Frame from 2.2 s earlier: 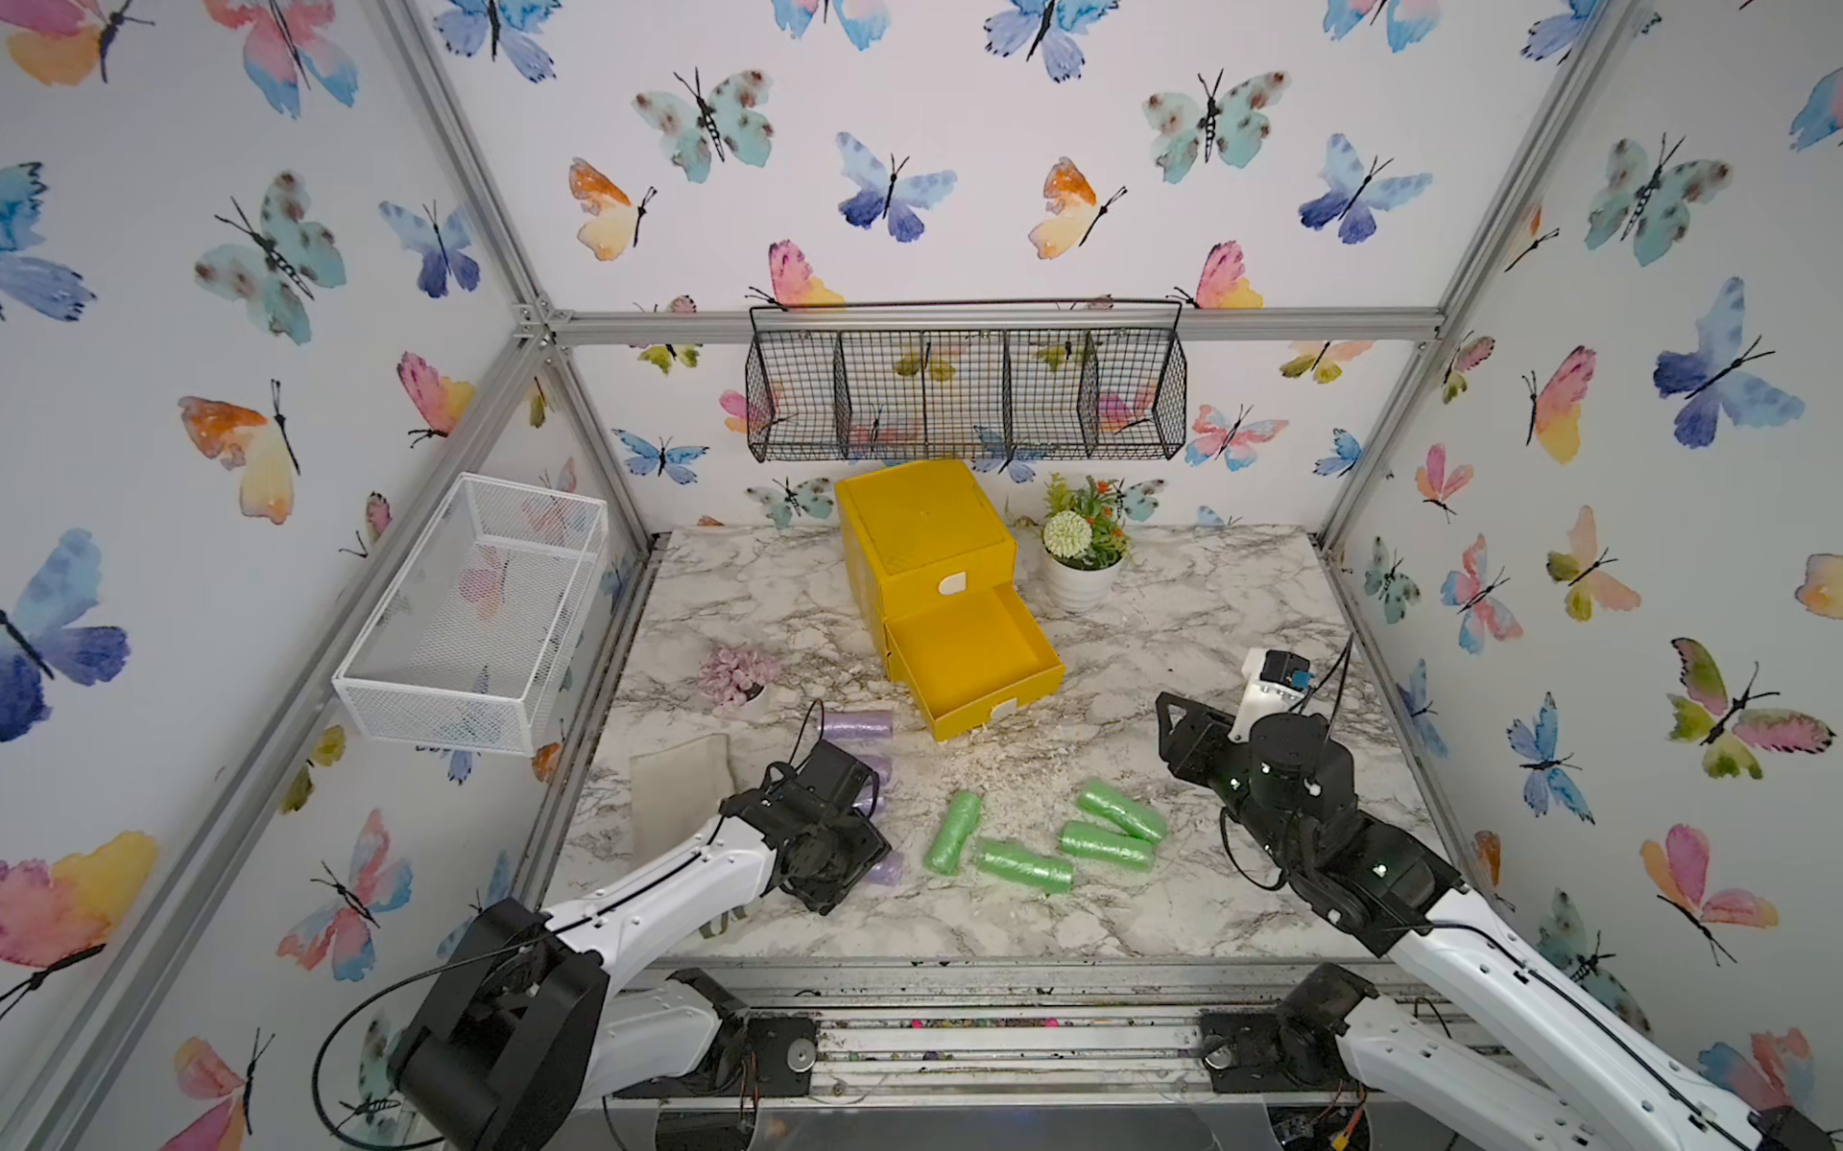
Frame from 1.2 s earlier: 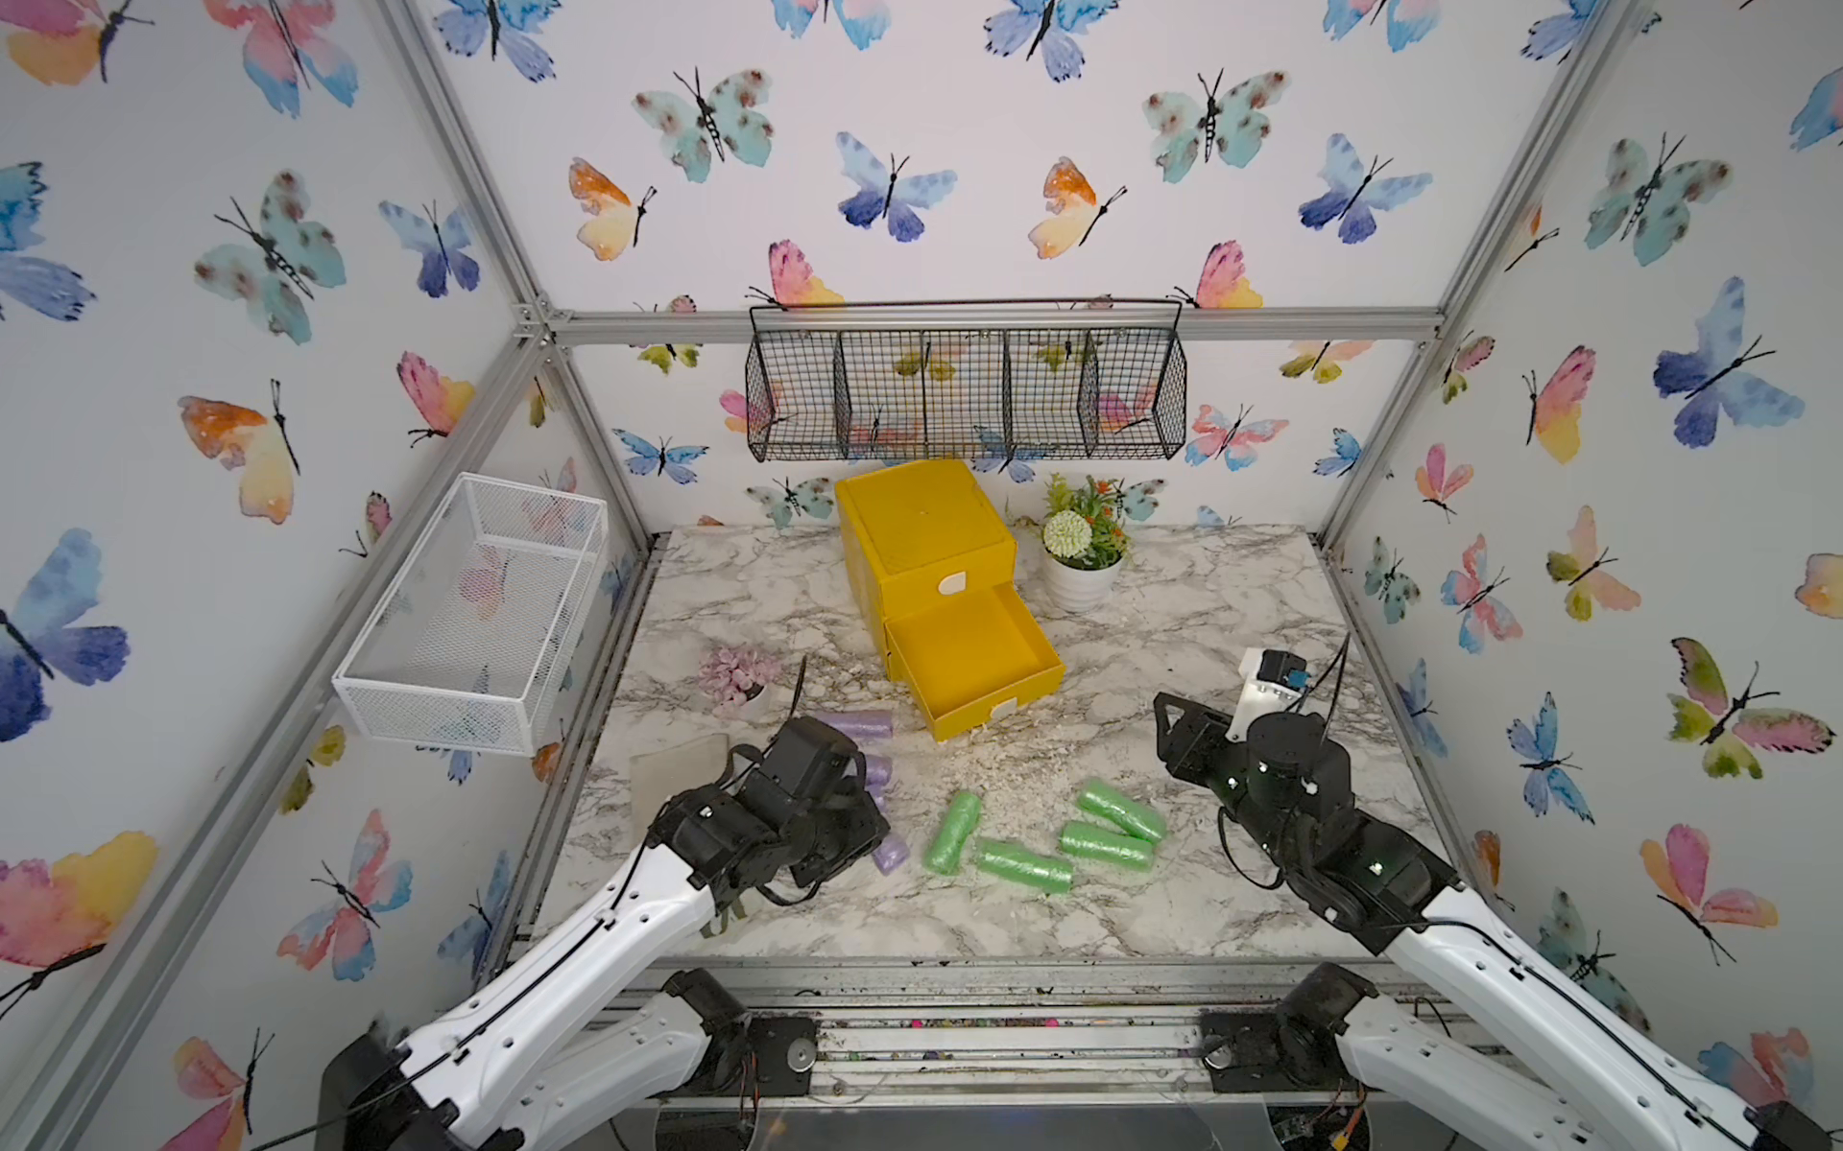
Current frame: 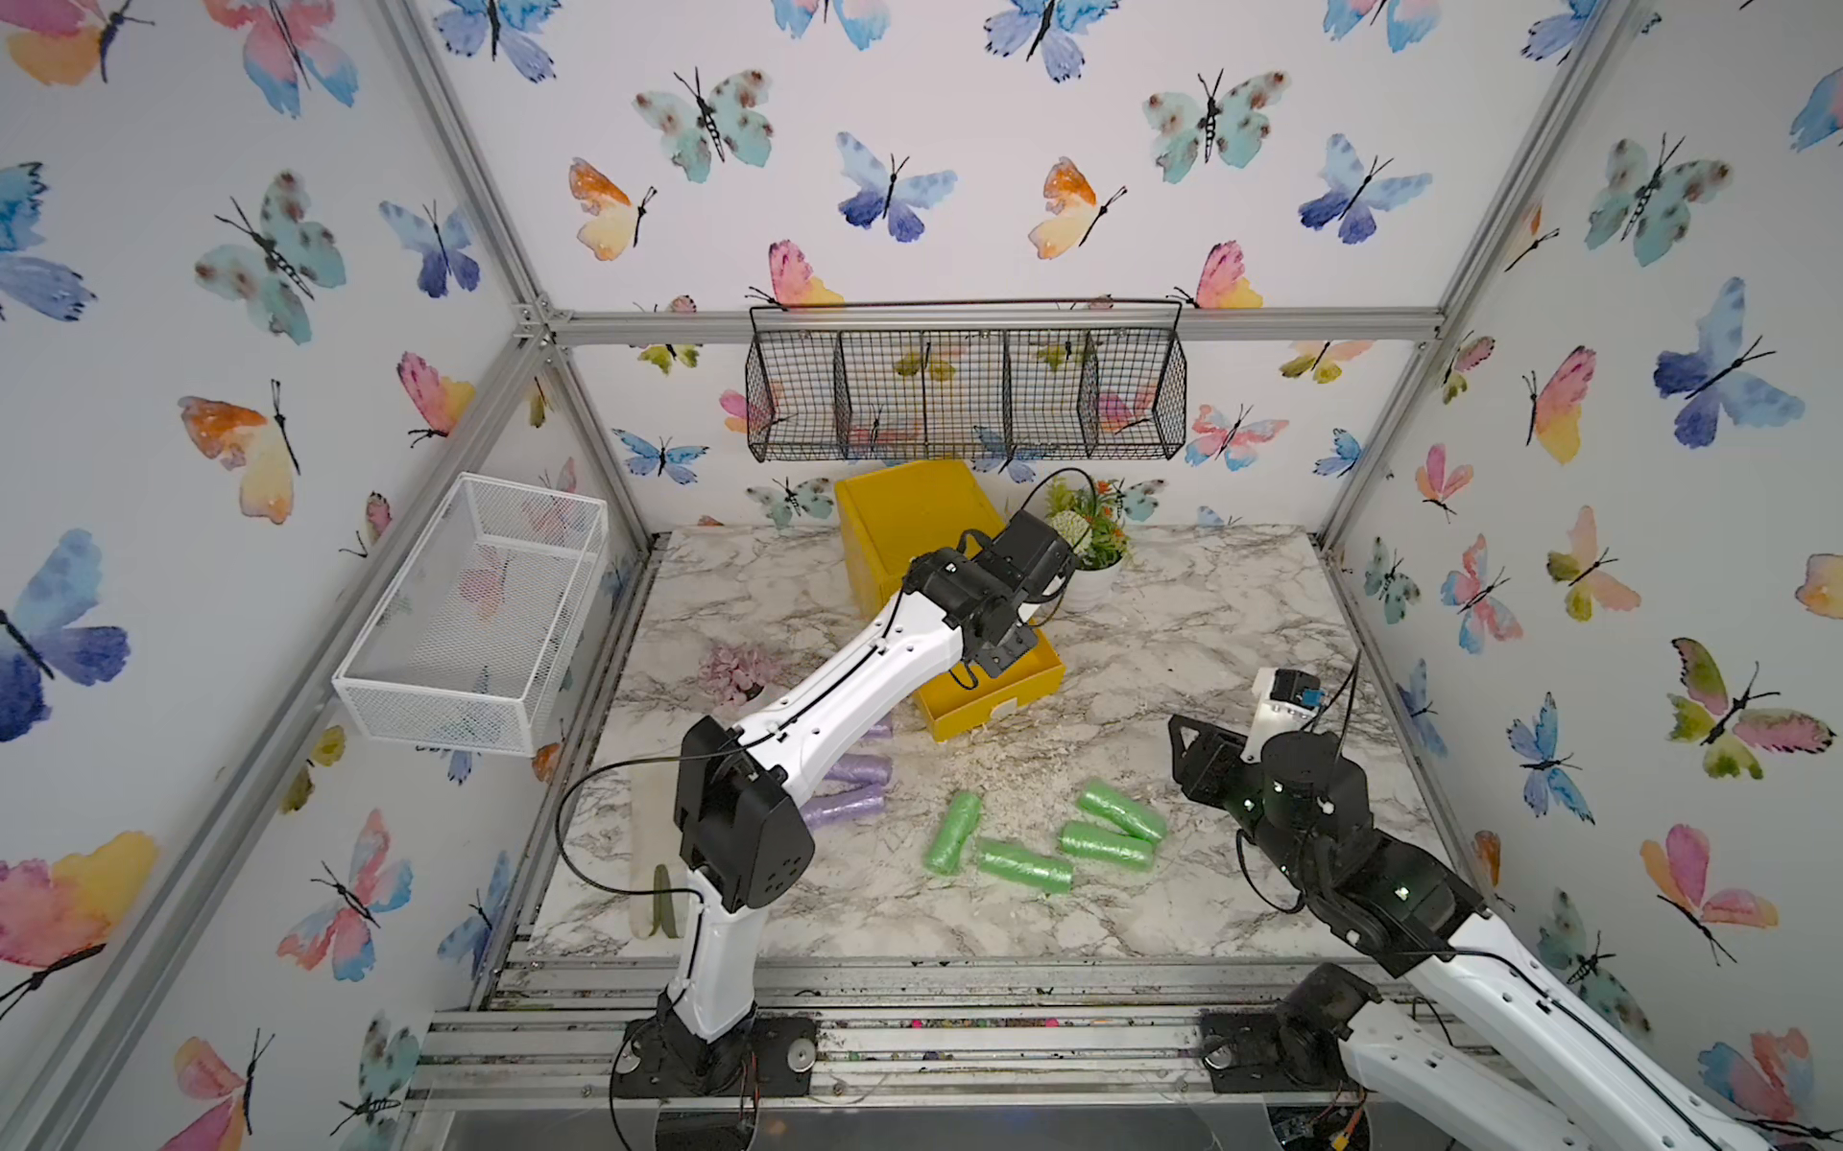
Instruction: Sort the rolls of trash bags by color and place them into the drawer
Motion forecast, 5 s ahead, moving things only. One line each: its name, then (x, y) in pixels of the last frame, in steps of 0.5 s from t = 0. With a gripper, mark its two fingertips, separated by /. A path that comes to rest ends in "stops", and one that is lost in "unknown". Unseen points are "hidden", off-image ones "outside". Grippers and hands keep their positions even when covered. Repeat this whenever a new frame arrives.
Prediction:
purple trash bag roll: (982, 656) (984, 652) (985, 650) (985, 646) (985, 643) (985, 642) hidden hidden (976, 619) stops
robot's left gripper: (980, 622)/(989, 633) (970, 635)/(977, 646) (967, 615)/(973, 625) (967, 608)/(972, 619) (963, 598)/(975, 624) (973, 594)/(986, 627) (989, 556)/(1006, 592) (960, 531)/(995, 572) (793, 602)/(858, 624) (727, 661)/(798, 660) (688, 673)/(766, 660)
robot's right gripper: (1173, 719)/(1203, 729) (1172, 721)/(1203, 731) (1170, 722)/(1201, 732) (1164, 723)/(1196, 732) (1162, 722)/(1194, 731) (1163, 721)/(1195, 730) (1171, 719)/(1203, 729) (1168, 708)/(1208, 725) (1128, 702)/(1169, 708) (990, 684)/(1020, 666) (859, 747)/(875, 702)

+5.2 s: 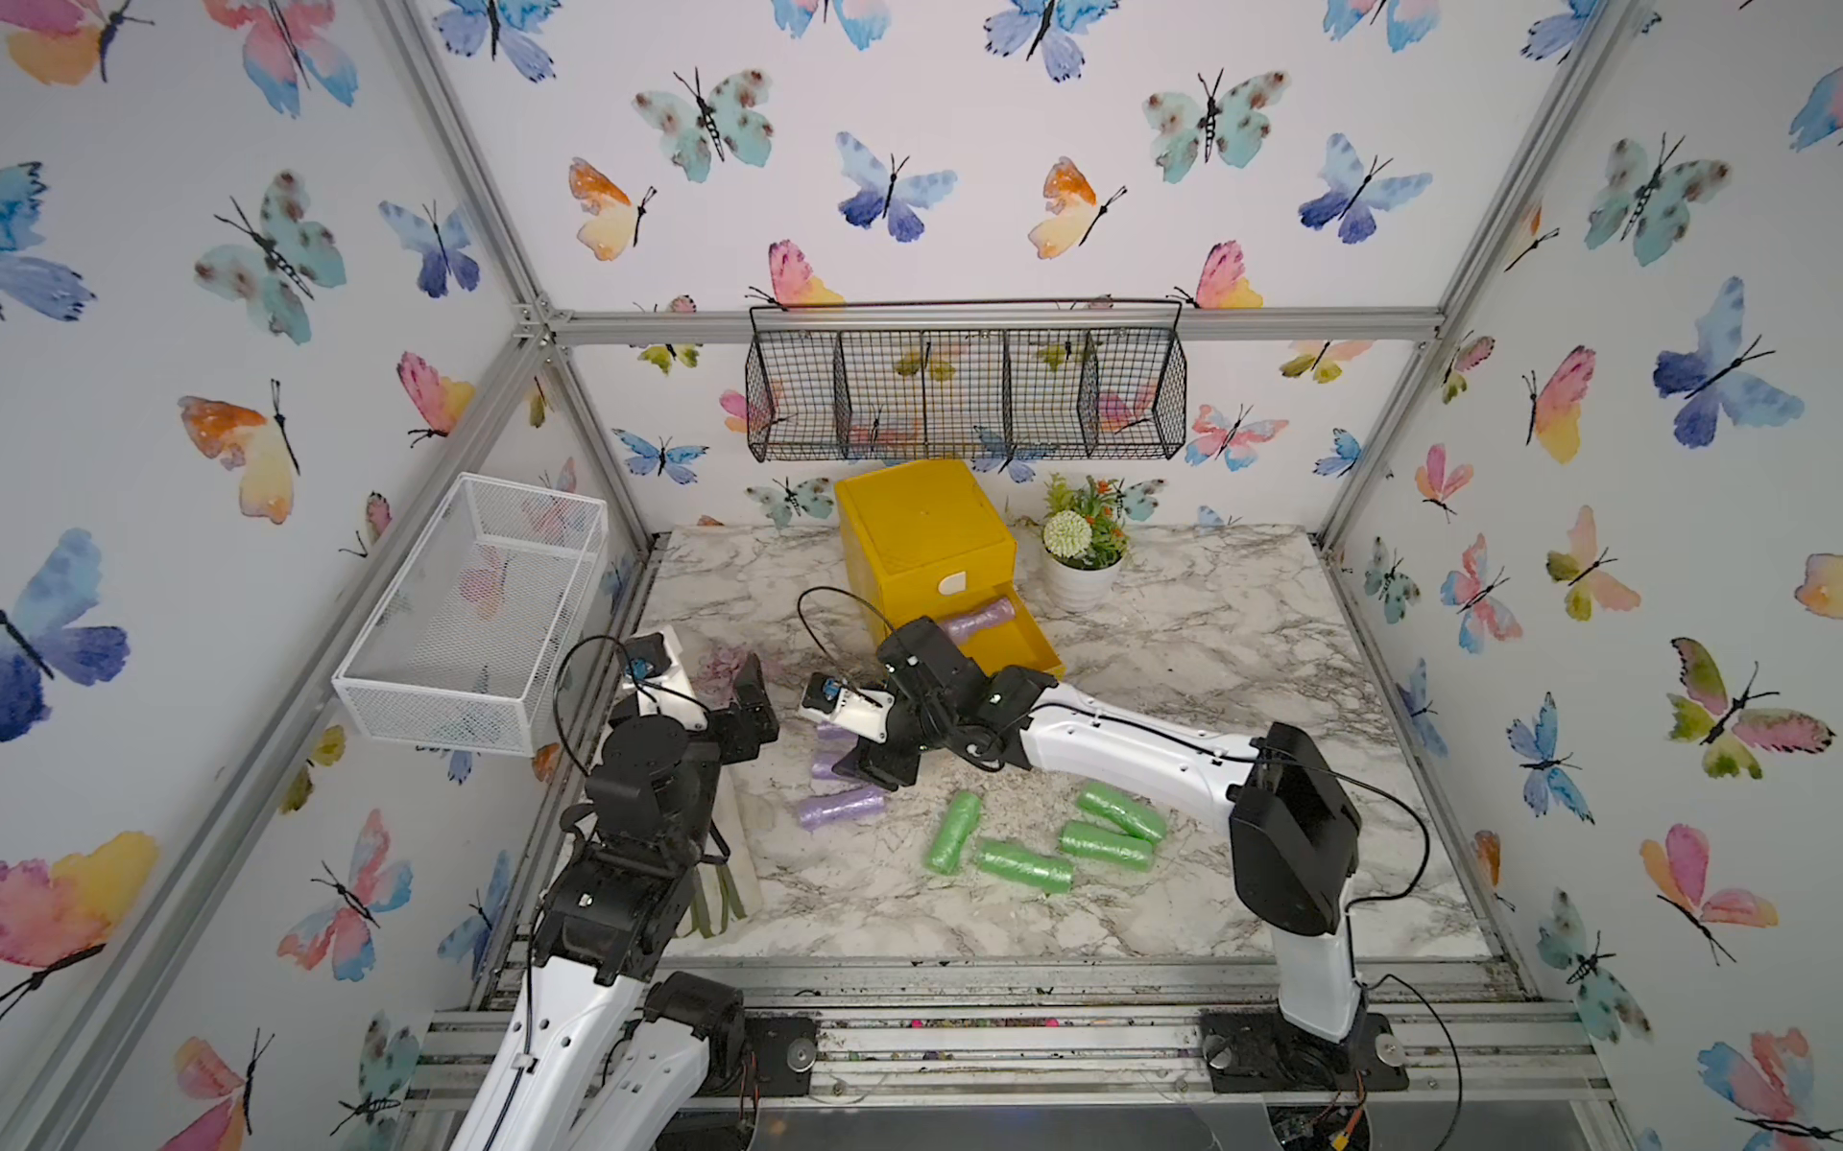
robot's left gripper: (669, 676)/(753, 659) (606, 704)/(689, 666) stops
robot's right gripper: (832, 776)/(843, 729) (821, 816)/(827, 770) (830, 837)/(835, 796) (831, 830)/(835, 799) (832, 820)/(835, 798) (844, 822)/(846, 807) (875, 790)/(879, 768) (946, 658)/(948, 641) (987, 649)/(987, 637) stops

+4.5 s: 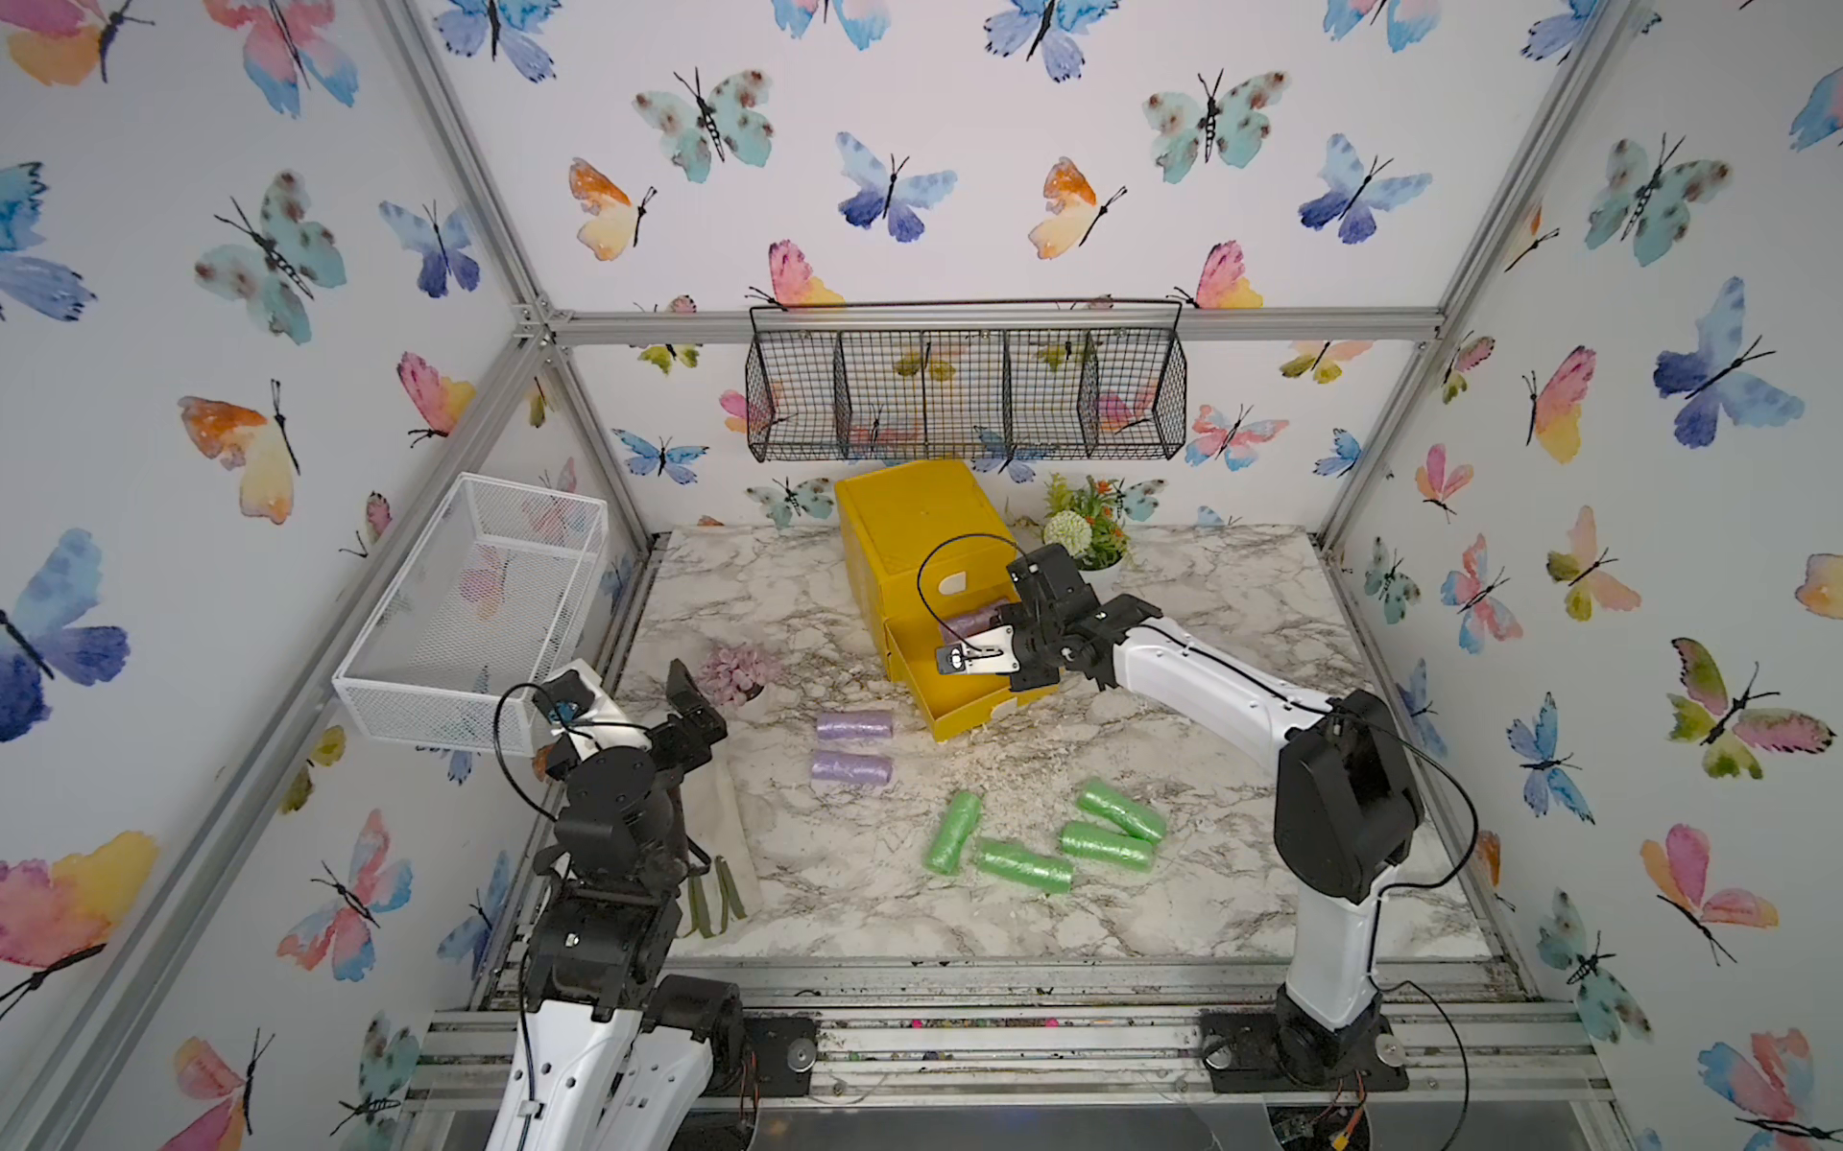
robot's left gripper: (594, 708)/(679, 665) (594, 708)/(679, 665) (593, 708)/(678, 665) (593, 709)/(678, 665) (592, 709)/(677, 665) (592, 709)/(677, 665) (623, 693)/(689, 660) (704, 693)/(758, 664) (791, 752)/(838, 720) (827, 794)/(866, 754) (832, 796)/(867, 752)
robot's right gripper: (990, 655)/(988, 644) (989, 648)/(987, 636) (986, 649)/(983, 630) (985, 643)/(980, 618) (983, 638)/(979, 611) (995, 611)/(995, 581) (1083, 550)/(1117, 525) (1172, 597)/(1209, 593) (1184, 618)/(1220, 617) stops

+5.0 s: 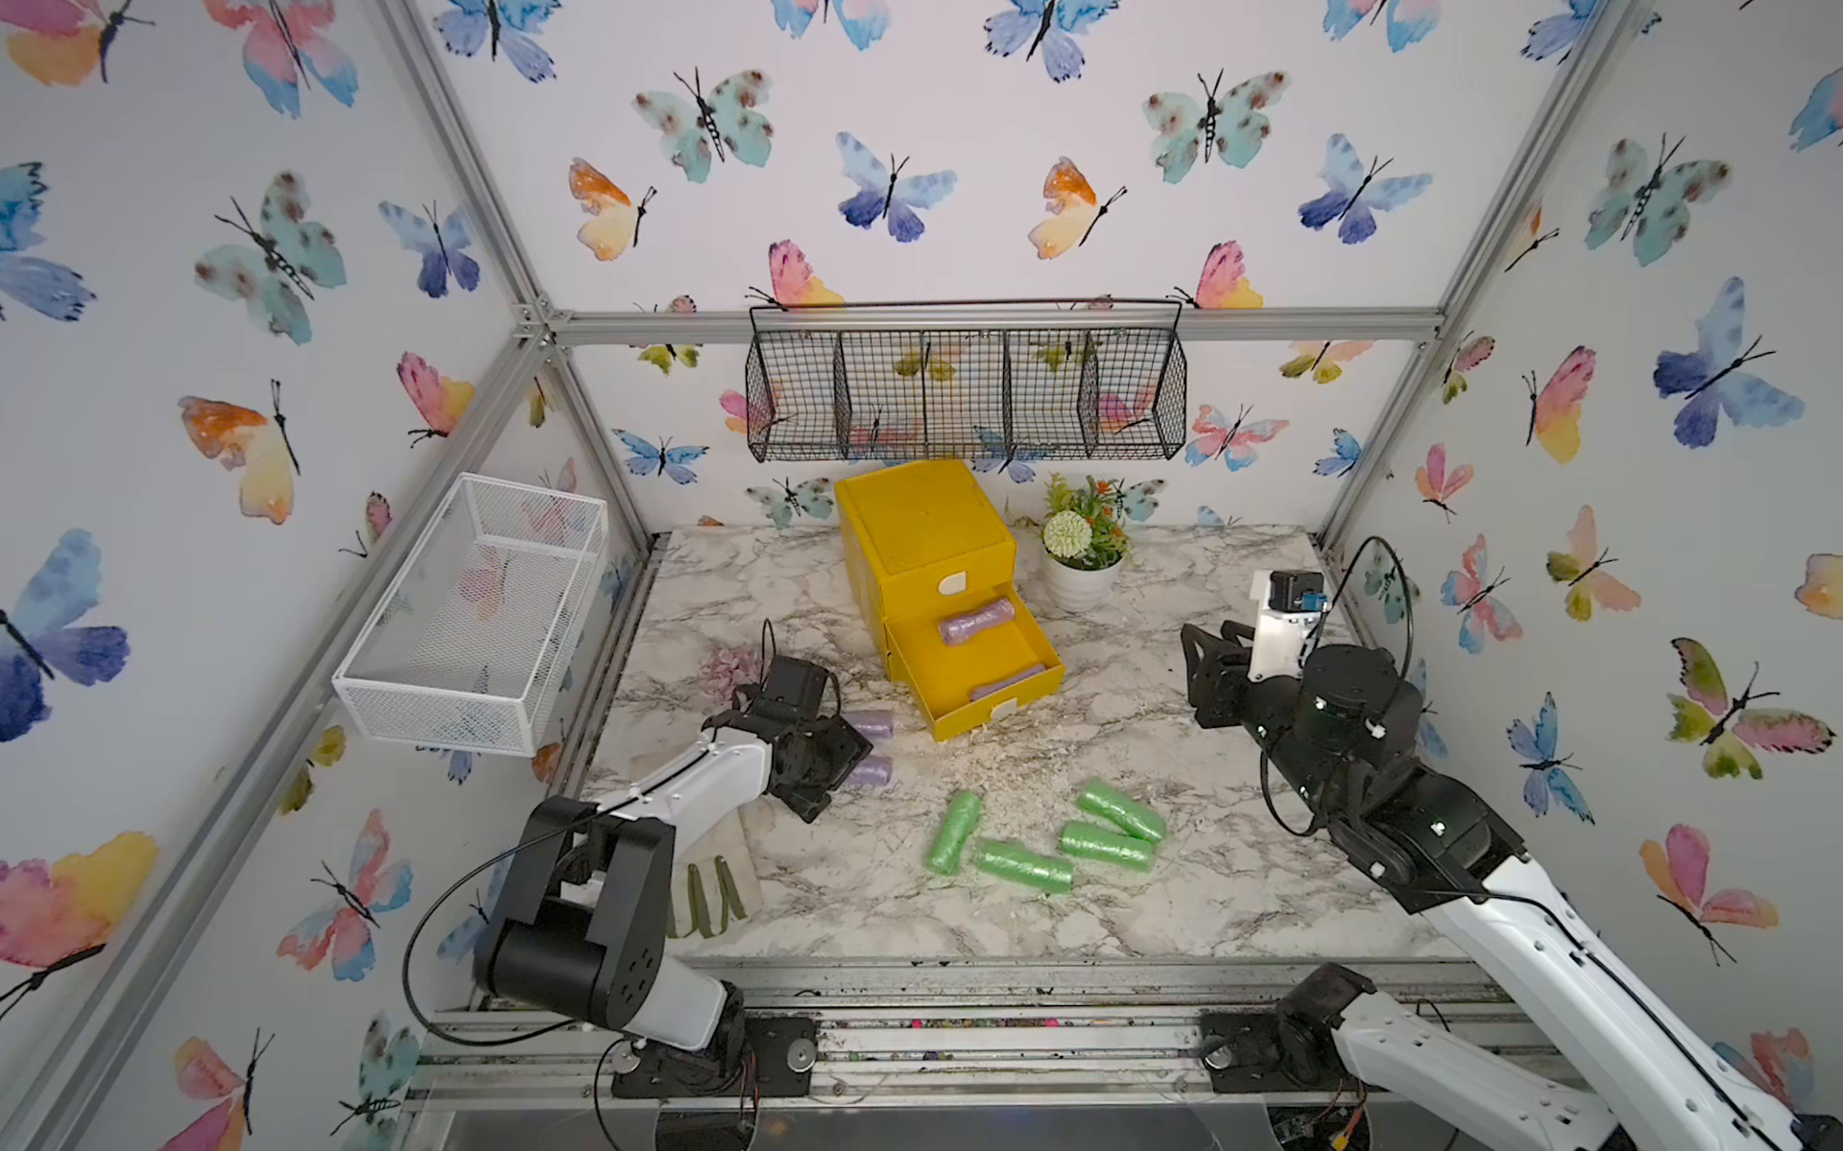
purple trash bag roll: (849, 765) (849, 765) (849, 765) (849, 772) (845, 773) (837, 756) (829, 619) (947, 567) (1005, 599) (996, 639) (994, 654)
robot's left gripper: (831, 797)/(867, 753) (832, 783)/(862, 746) (833, 785)/(863, 749) (842, 783)/(865, 755) (841, 782)/(858, 764) (831, 767)/(844, 756) (825, 612)/(840, 608) (945, 557)/(958, 564) (1004, 590)/(1013, 600) (1000, 629)/(1007, 639) (996, 647)/(1002, 656)

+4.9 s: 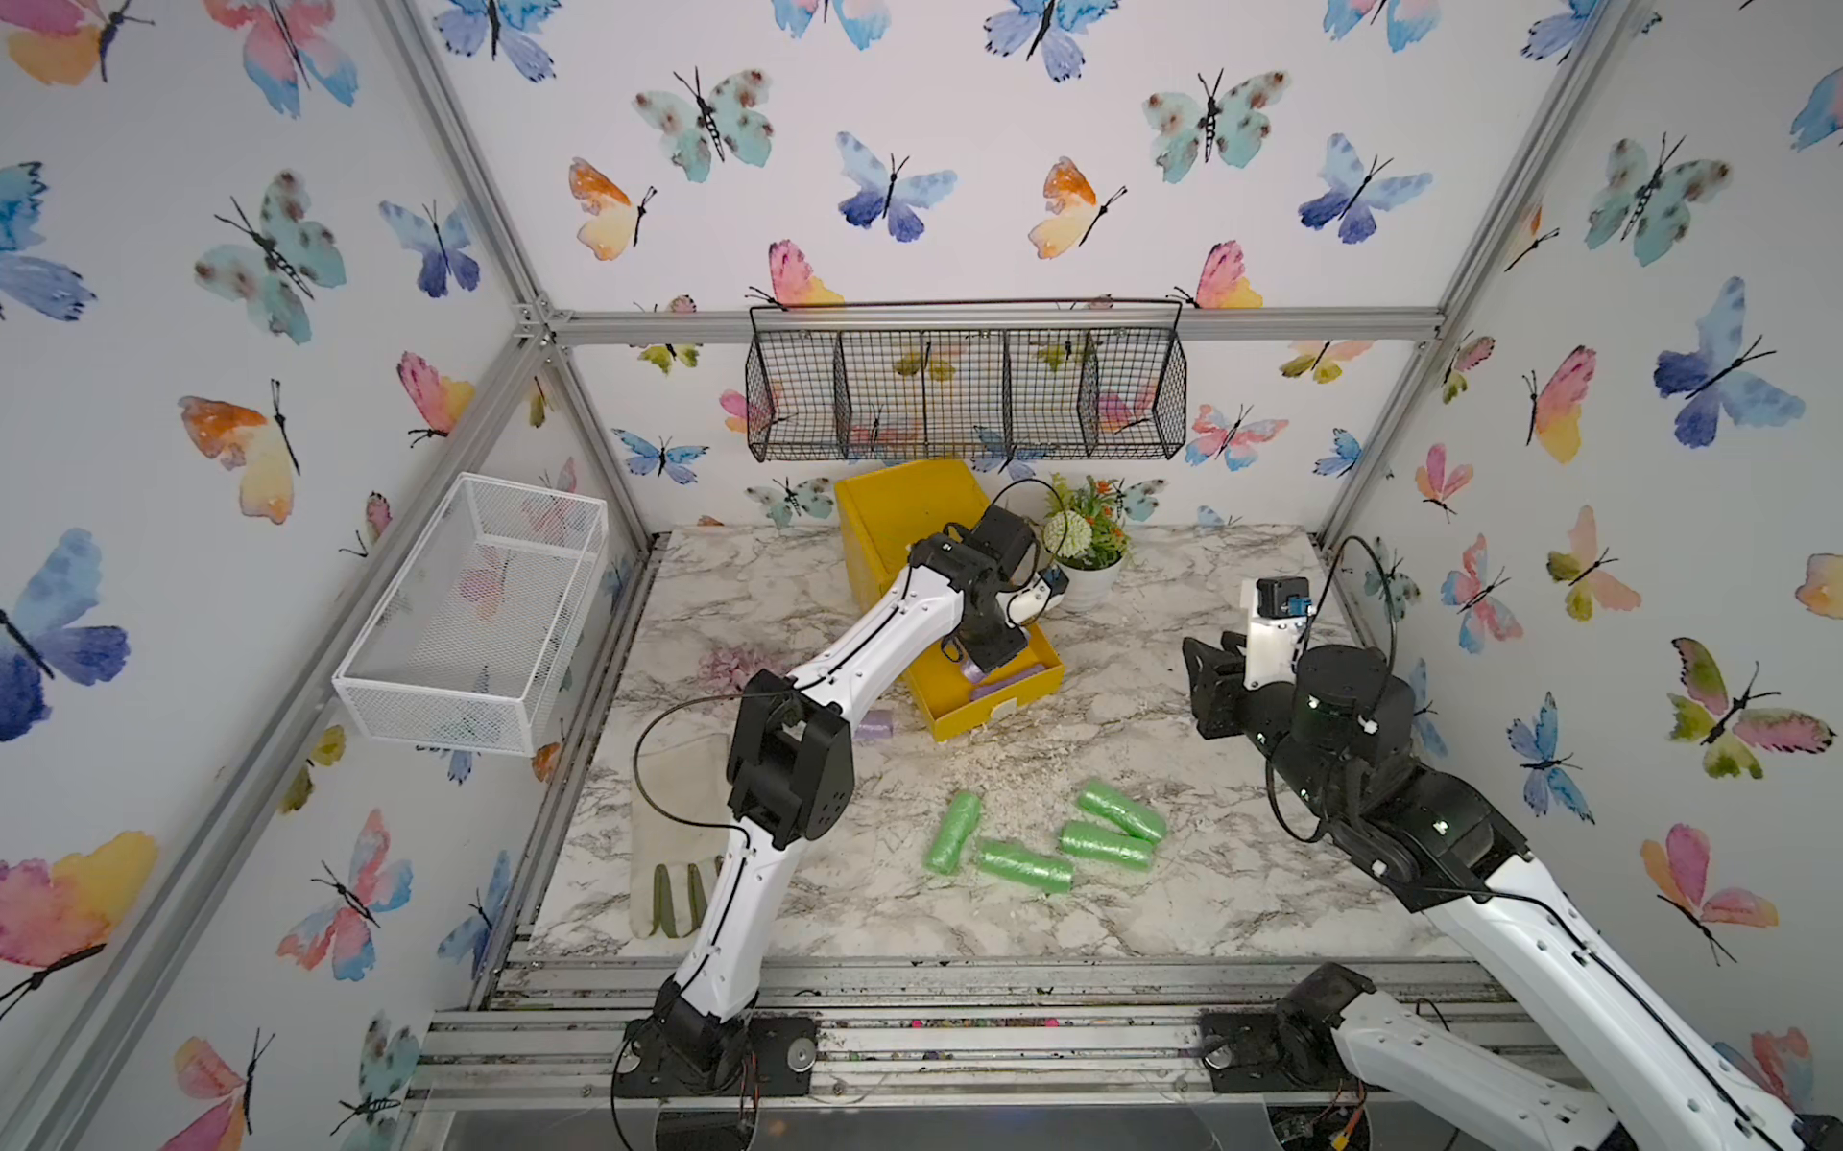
robot's left gripper: (996, 645)/(1003, 654) (996, 645)/(1002, 655) (990, 635)/(1000, 652) (991, 630)/(1004, 651) (1004, 607)/(1019, 634) (992, 562)/(1014, 592) (843, 558)/(888, 578) (756, 666)/(796, 665) (718, 703)/(756, 691) (625, 695)/(668, 672) (606, 706)/(649, 680)
robot's right gripper: (1185, 642)/(1221, 638) (1186, 643)/(1222, 637) (1187, 643)/(1225, 637) (1186, 643)/(1223, 637) (1182, 643)/(1220, 638) (1176, 644)/(1213, 639) (1158, 636)/(1191, 629) (1091, 641)/(1120, 626) (943, 679)/(964, 646) (816, 683)/(825, 643) (829, 743)/(833, 697)

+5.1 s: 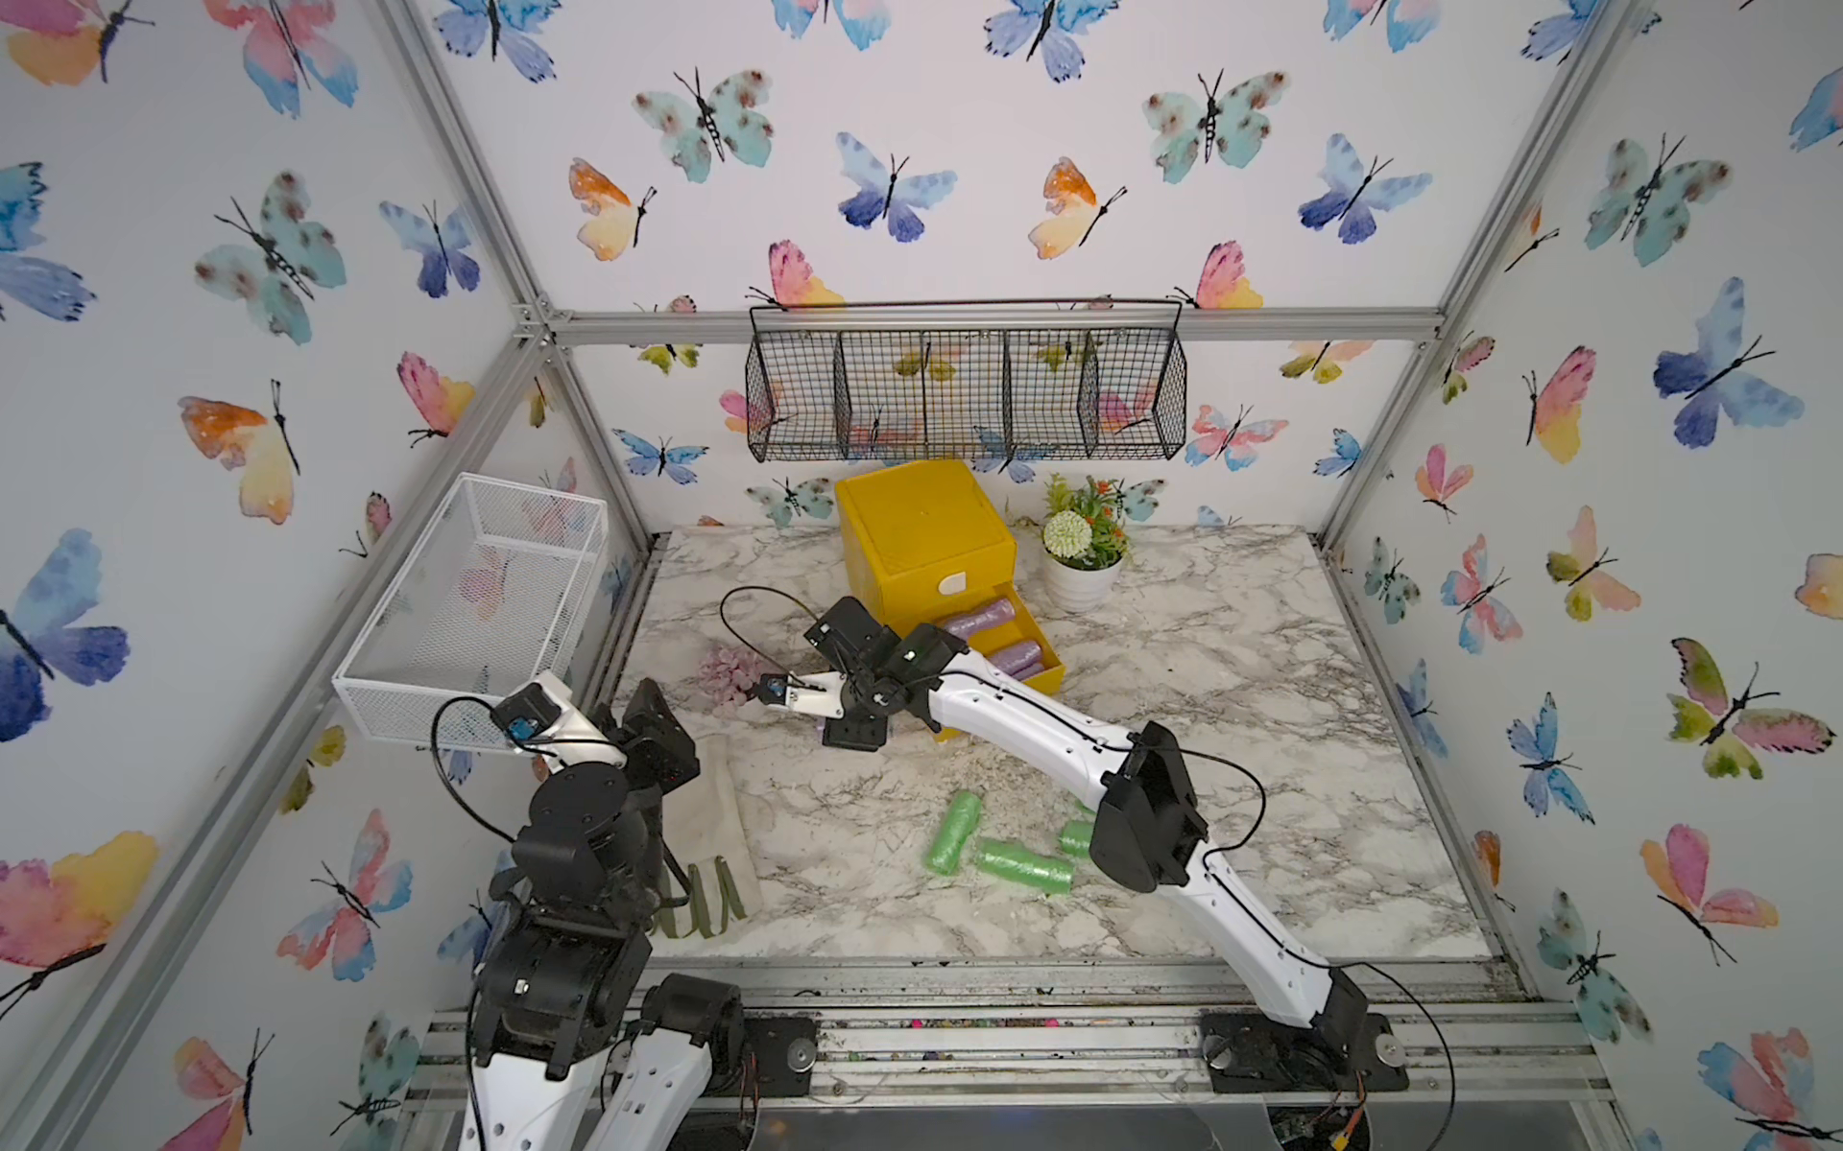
purple trash bag roll: hidden hidden hidden hidden hidden hidden (887, 682) (965, 657) (1010, 628) (999, 609) (1001, 615)
robot's left gripper: (609, 708)/(652, 683) (614, 712)/(657, 686) (613, 712)/(657, 687) (612, 712)/(657, 687) (610, 713)/(655, 687) (589, 709)/(635, 682) (592, 702)/(638, 677) (674, 698)/(715, 677) (691, 704)/(732, 683) (681, 708)/(724, 687) (673, 709)/(718, 687)
robot's right gripper: (828, 742)/(831, 695) (831, 745)/(833, 698) (832, 741)/(833, 698) (833, 746)/(834, 712) (832, 735)/(832, 720) (809, 714)/(811, 699) (843, 678)/(852, 662) (963, 643)/(976, 634) (1003, 604)/(1015, 604) (988, 591)/(998, 600) (1003, 594)/(1011, 605)

